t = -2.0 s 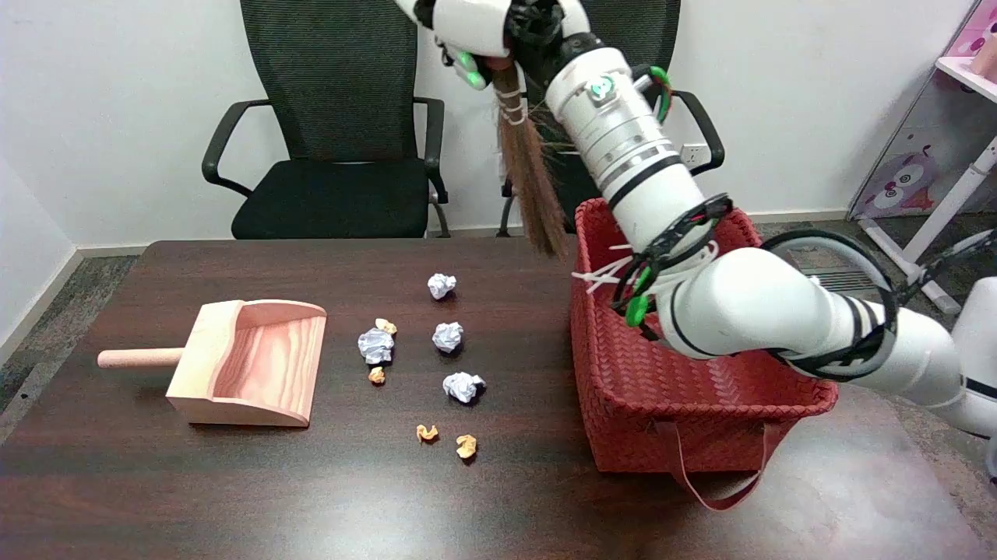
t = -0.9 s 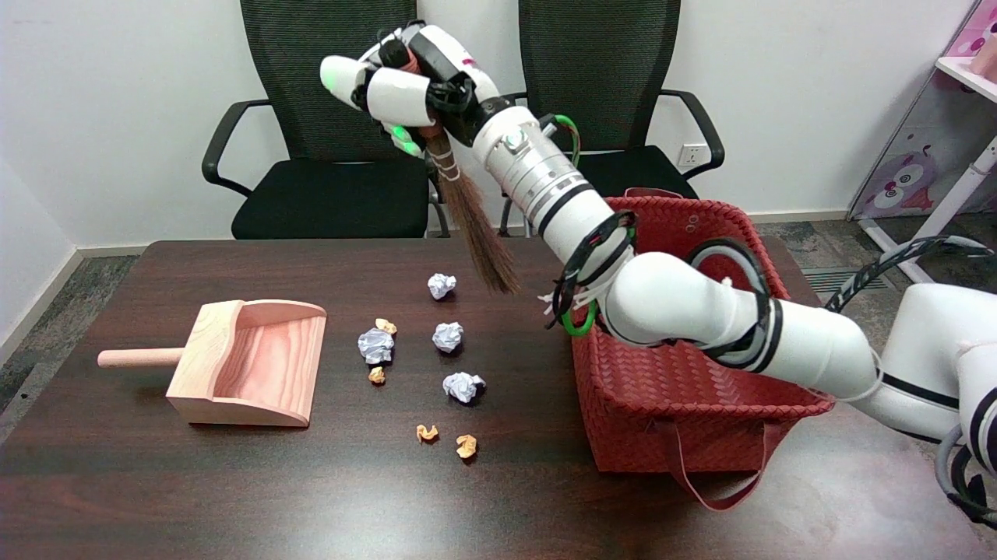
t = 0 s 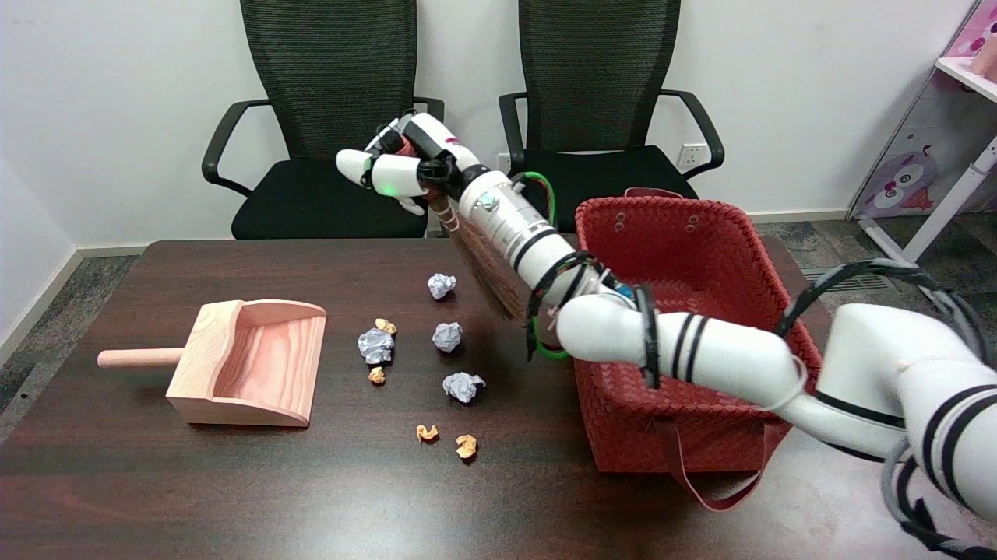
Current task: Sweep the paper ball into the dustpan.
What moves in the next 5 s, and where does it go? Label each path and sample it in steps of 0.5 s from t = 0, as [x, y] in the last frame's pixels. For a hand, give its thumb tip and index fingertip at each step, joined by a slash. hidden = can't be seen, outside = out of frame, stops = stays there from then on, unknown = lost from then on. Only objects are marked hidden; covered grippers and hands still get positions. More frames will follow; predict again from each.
brown straw hand broom: [472, 241] [444, 241] [438, 247] [428, 262] [414, 284] [400, 307] [376, 324] [351, 312] [351, 267] [394, 236] [478, 249]
crumpled white paper ball: [441, 286] [441, 286] [441, 286] hidden hidden hidden hidden [347, 333] stops
crumpled white paper ball: [447, 336] [447, 336] [447, 336] [442, 339] [435, 343] [427, 348] [394, 370] [375, 380] stops
crumpled white paper ball: [375, 345] [375, 345] [375, 345] [375, 345] [375, 345] [375, 345] [369, 350] [350, 364] stops
small orange paper scrap: [385, 327] [385, 327] [385, 327] [385, 327] [385, 327] [385, 327] hidden [343, 352] stops
small orange paper scrap: [377, 375] [377, 375] [377, 375] [377, 375] [377, 375] [377, 375] [370, 377] [356, 390] stops
white five-fingered robot hand: [341, 160]/[389, 180] [301, 168]/[355, 185] [301, 182]/[353, 196] [291, 202]/[343, 214] [276, 225]/[328, 236] [260, 247]/[313, 258] [223, 255]/[279, 270] [206, 223]/[265, 251] [228, 151]/[286, 189] [287, 118]/[340, 163] [368, 120]/[418, 168]

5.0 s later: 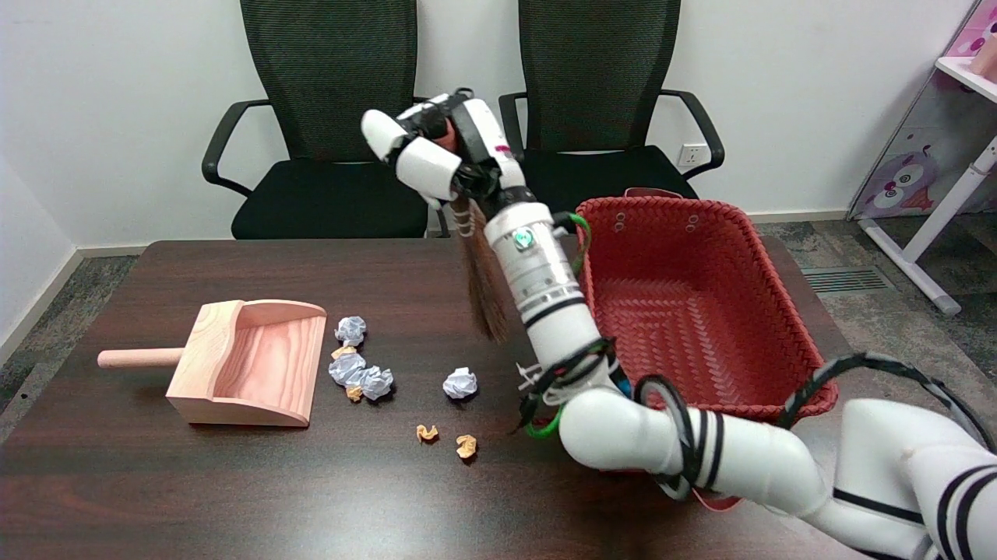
brown straw hand broom: [478, 249] [495, 299] [485, 341] [464, 356] [447, 358] [428, 353] [404, 341] [379, 339] [360, 328] [345, 307] [348, 288]
crumpled white paper ball: [374, 381] [374, 381] [374, 381] [374, 381] [374, 381] [374, 381] [374, 381] [344, 390] [320, 397] stops
crumpled white paper ball: [460, 383] [460, 383] [460, 383] [460, 383] hidden hidden [402, 383] [372, 386] hidden hidden [349, 389]
small orange paper scrap: [354, 394] [354, 394] [354, 394] [354, 394] [354, 394] [354, 394] [354, 394] [326, 403] [302, 408] stops
small orange paper scrap: [427, 432] [427, 432] [427, 432] [427, 432] [427, 432] [427, 432] [415, 435] [392, 447] [382, 454] stops
white five-fingered robot hand: [368, 120]/[418, 168] [389, 162]/[432, 210] [379, 218]/[422, 258] [353, 261]/[396, 292] [327, 284]/[367, 311] [307, 272]/[349, 302] [295, 243]/[338, 279] [303, 210]/[337, 254] [322, 173]/[348, 229] [332, 140]/[356, 207] [320, 124]/[349, 192]

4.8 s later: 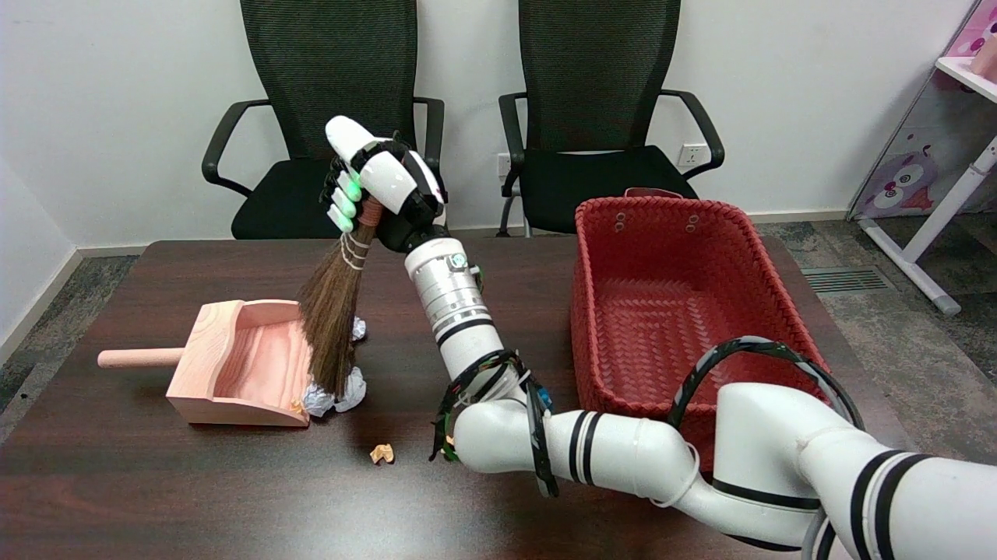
brown straw hand broom: [338, 296] [364, 276] [379, 260] [400, 238] [411, 242] [394, 264] [371, 288] [355, 305] [343, 321] [343, 336] [341, 344]
white five-fingered robot hand: [333, 123]/[357, 194] [301, 127]/[339, 189] [252, 160]/[299, 204] [260, 167]/[299, 205] [274, 180]/[307, 214] [258, 204]/[293, 235] [235, 230]/[273, 258] [222, 246]/[263, 273] [213, 260]/[258, 286] [225, 255]/[270, 287] [245, 228]/[282, 267]

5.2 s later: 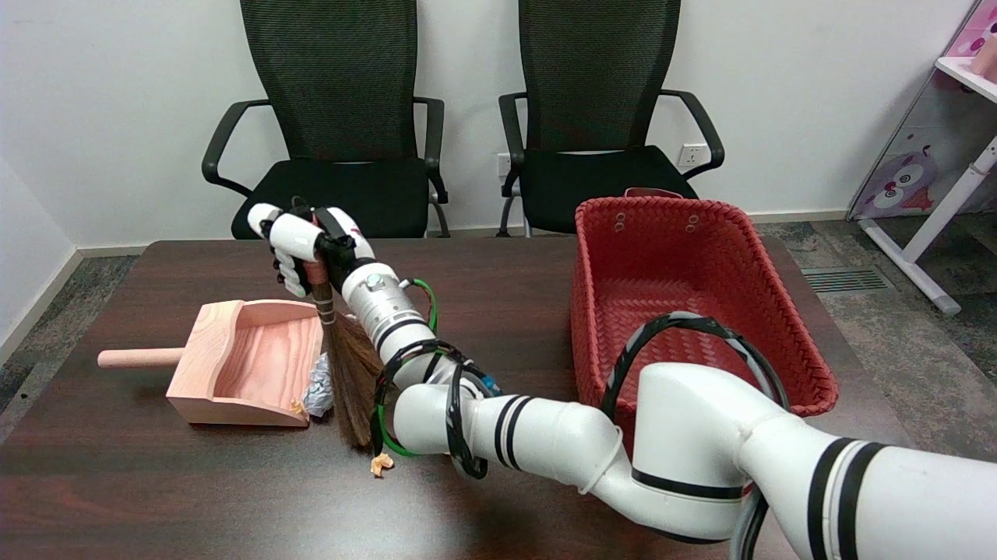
brown straw hand broom: [340, 345] [314, 345] [271, 345] [254, 334] [313, 299] [361, 261] [389, 232] [418, 202] [422, 230] [413, 275] [395, 303]
crumpled white paper ball: [318, 397] [286, 396] [244, 390] hidden [227, 389] stops
crumpled white paper ball: [329, 369] [318, 367] hidden hidden [243, 355] stops
small orange paper scrap: [299, 408] [285, 401] hidden hidden [252, 386] stops
white five-fingered robot hand: [254, 213]/[287, 255] [258, 192]/[288, 239] [253, 179]/[280, 223] [262, 157]/[287, 199] [291, 135]/[319, 177] [307, 107]/[336, 163] [319, 86]/[348, 139] [332, 64]/[360, 115] [334, 102]/[363, 146] [328, 154]/[356, 194] [308, 184]/[337, 220]

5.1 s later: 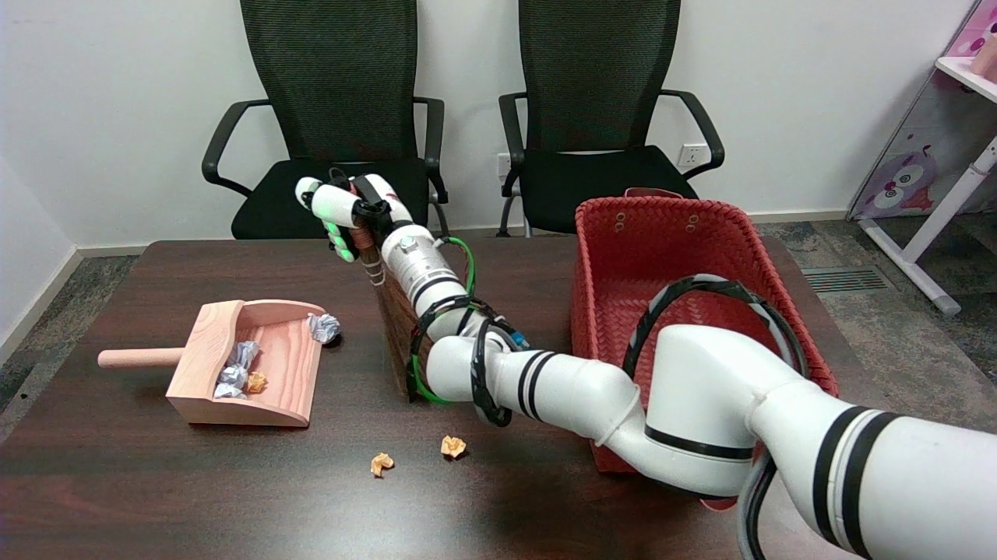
brown straw hand broom: [388, 308] [364, 308] [341, 308] [313, 301] [283, 288] [280, 274] [305, 254] [325, 225] [336, 209] [340, 233] [334, 280]
white five-fingered robot hand: [301, 188]/[330, 222] [281, 181]/[314, 223] [266, 170]/[299, 214] [243, 153]/[277, 190] [219, 125]/[257, 166] [226, 104]/[263, 146] [233, 102]/[272, 144] [216, 105]/[260, 145] [208, 108]/[255, 147] [223, 130]/[263, 165] [238, 161]/[272, 195]

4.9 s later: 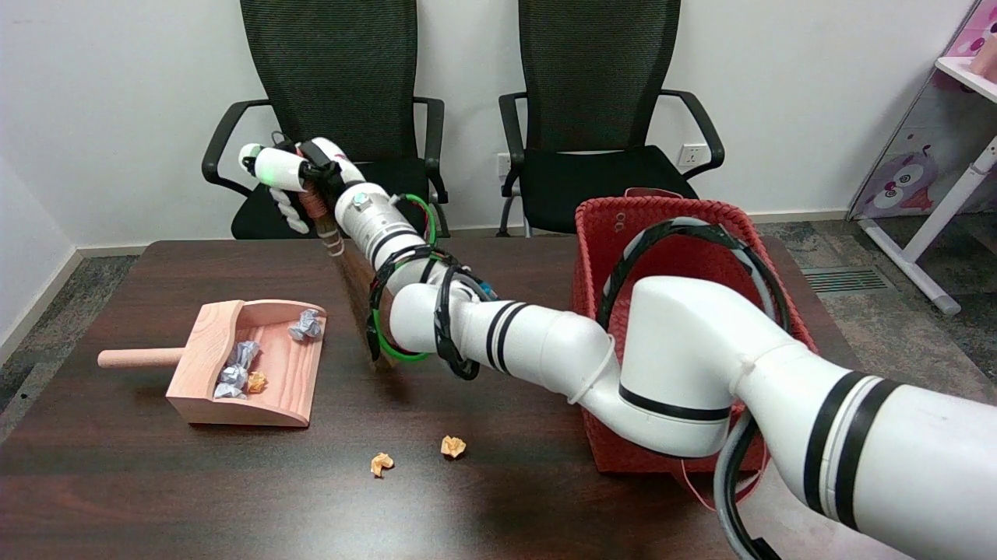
brown straw hand broom: [343, 268] [308, 314] [280, 324] [255, 320] [298, 307] [376, 314] [422, 333] [448, 360] [428, 371] [408, 381] [389, 392]
white five-fingered robot hand: [245, 154]/[279, 188] [218, 180]/[254, 213] [189, 177]/[229, 212] [158, 160]/[203, 201] [192, 150]/[236, 200] [278, 162]/[313, 220] [327, 187]/[360, 248] [341, 216]/[364, 271] [307, 235]/[330, 290] [274, 255]/[296, 308] [254, 269]/[277, 319]

